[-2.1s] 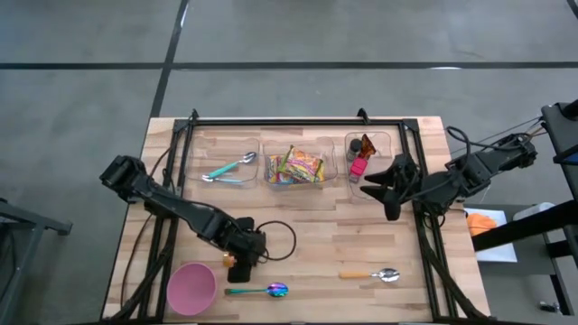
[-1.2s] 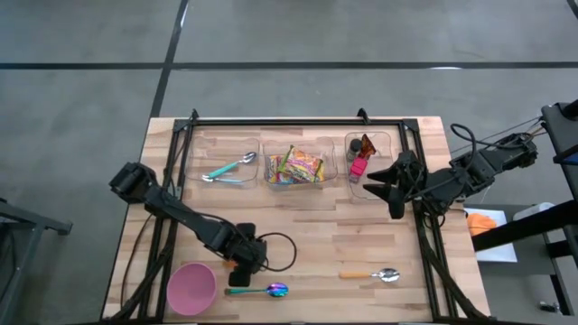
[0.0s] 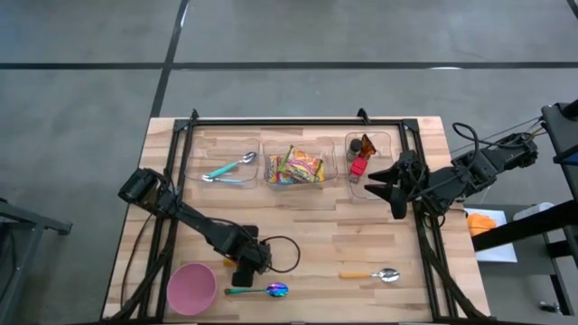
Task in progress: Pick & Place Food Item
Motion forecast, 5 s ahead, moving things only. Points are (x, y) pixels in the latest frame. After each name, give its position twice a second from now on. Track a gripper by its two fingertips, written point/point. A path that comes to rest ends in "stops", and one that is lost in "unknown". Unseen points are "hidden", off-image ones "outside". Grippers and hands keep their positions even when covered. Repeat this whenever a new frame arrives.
orange spice jar with black lid: (231, 259) (249, 238) (288, 195) (290, 190) (291, 189) (291, 188) (291, 183) stops
robot's left gripper: (254, 254)/(252, 267) (271, 232)/(272, 245) (298, 180)/(301, 193) (300, 174)/(303, 188) (301, 174)/(303, 188) (301, 173)/(303, 187) (300, 172)/(302, 186) (298, 162)/(301, 176) (299, 165)/(301, 179) stops
robot's right gripper: (365, 187)/(368, 177) (365, 187)/(368, 177) (350, 186)/(351, 174) (318, 183)/(320, 173) (303, 188)/(305, 177) (295, 189)/(298, 175) (311, 183)/(315, 171) (303, 194)/(307, 182) (297, 193)/(301, 181) (296, 195)/(301, 180) (287, 196)/(297, 174)

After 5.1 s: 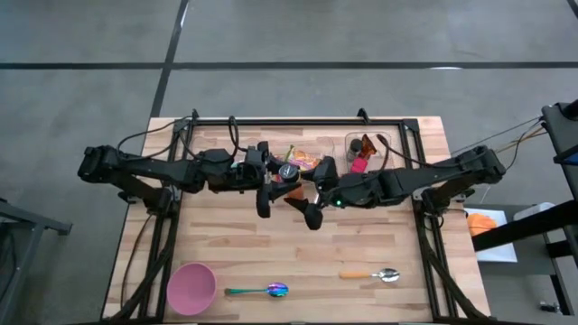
robot's left gripper: (300, 169)/(301, 183) (300, 169)/(301, 183) (300, 167)/(301, 186) (300, 169)/(301, 189) (301, 172)/(302, 182) (301, 173)/(302, 183) (300, 172)/(301, 182) (299, 175)/(299, 184) (299, 175)/(299, 185) (303, 178)/(304, 188) (306, 179)/(306, 189)
robot's right gripper: (286, 197)/(295, 174) (288, 191)/(292, 177) (289, 189)/(291, 180) (288, 186)/(290, 178) (287, 186)/(289, 178) (287, 194)/(290, 179) (294, 192)/(299, 171) (306, 178)/(313, 158) (296, 176)/(304, 157) (289, 181)/(295, 161) (287, 181)/(293, 162)

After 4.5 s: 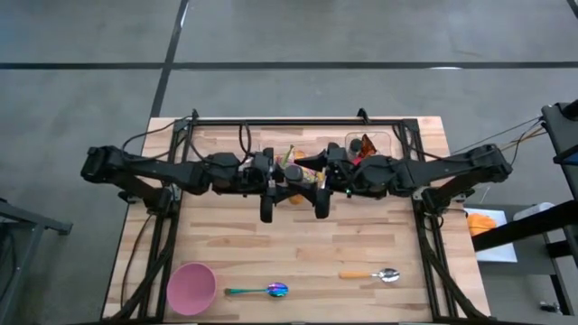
orange spice jar with black lid: (294, 184) (295, 184) (297, 183) (308, 177) (336, 162) (366, 160) (378, 165) (377, 168) (375, 170) stops
robot's left gripper: (303, 178)/(304, 188) (306, 179)/(306, 189) (306, 180)/(306, 189) (300, 170)/(302, 189) (278, 152)/(283, 169) (250, 142)/(256, 153) (249, 142)/(256, 153) (250, 146)/(257, 157) (249, 157)/(255, 172) stops
robot's right gripper: (289, 181)/(295, 161) (287, 181)/(293, 162) (288, 177)/(292, 165) (296, 169)/(301, 158) (326, 155)/(334, 146) (363, 150)/(371, 145) (374, 152)/(383, 149) (373, 155)/(383, 153) (370, 159)/(379, 157) (368, 159)/(377, 156) (365, 160)/(376, 157)

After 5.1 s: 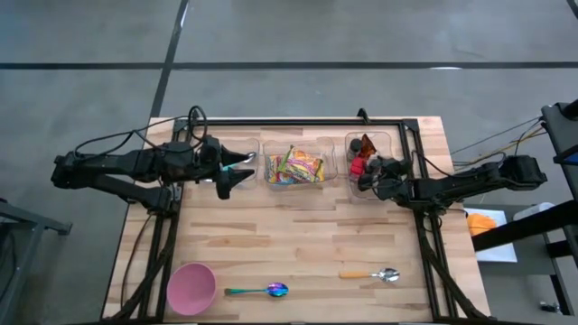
iridescent spoon: (260, 290) (260, 290) (260, 290) (260, 290) (260, 290) (260, 290) (260, 290) (260, 290) (260, 289) (259, 283) (255, 274)
robot's left gripper: (249, 157)/(255, 171) (249, 157)/(255, 172) (257, 183)/(259, 197) (242, 223)/(241, 237) (244, 247)/(241, 262) (254, 265)/(252, 280) (263, 276)/(261, 292) (265, 282)/(263, 297) (267, 280)/(266, 295) (266, 286)/(265, 288) (265, 283)/(265, 284)
robot's right gripper: (363, 162)/(376, 157) (359, 161)/(375, 155) (359, 155)/(376, 148) (355, 147)/(372, 141) (350, 144)/(365, 137) (351, 155)/(365, 147) (351, 157)/(365, 149) stops

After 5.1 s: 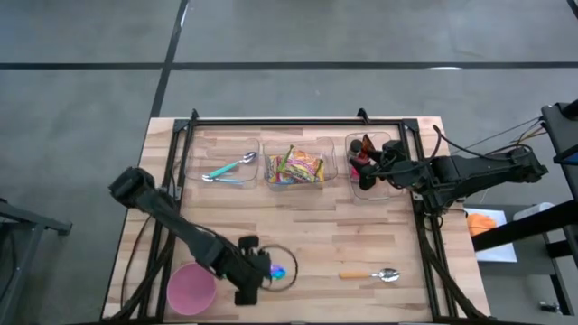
iridescent spoon: (255, 273) (238, 201) (227, 153) (228, 166) (230, 167) (232, 169) stops
robot's left gripper: (264, 274)/(264, 276) (246, 201)/(246, 202) (232, 150)/(233, 151) (234, 165)/(234, 166) (235, 166)/(235, 167) (239, 170)/(239, 171) (238, 172)/(239, 174) (238, 170)/(239, 174) (234, 159)/(237, 169) (242, 137)/(249, 151) (260, 160)/(263, 177)
robot's right gripper: (350, 160)/(364, 152) (350, 161)/(363, 153) (350, 161)/(364, 153) (360, 161)/(370, 153) (366, 162)/(374, 153) (366, 162)/(373, 153) (366, 161)/(373, 153) (366, 162)/(373, 153) (366, 162)/(373, 153) (376, 174)/(383, 160) (375, 216)/(378, 197)

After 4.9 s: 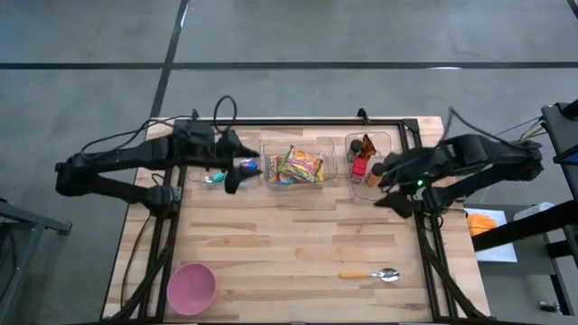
wooden-handled spoon: (370, 274) (370, 274) (370, 274) (370, 274) (370, 274) (370, 274) (371, 273) (372, 270) (347, 236) (328, 209) (325, 204)
robot's left gripper: (259, 154)/(262, 170) (260, 171)/(264, 188) (260, 170)/(264, 186) (260, 171)/(264, 187) (258, 173)/(262, 189) (257, 174)/(262, 189) (257, 175)/(261, 190) (261, 194)/(264, 207) (284, 201)/(291, 205) (286, 201)/(294, 203) (290, 193)/(298, 194)
robot's right gripper: (375, 204)/(378, 186) (388, 251)/(387, 228) (374, 285)/(373, 261) (374, 289)/(374, 267) (372, 287)/(373, 265) (370, 282)/(370, 273) (370, 275)/(370, 274) (372, 273)/(372, 272) (346, 232)/(346, 230) (325, 207)/(326, 205) (316, 205)/(316, 203)

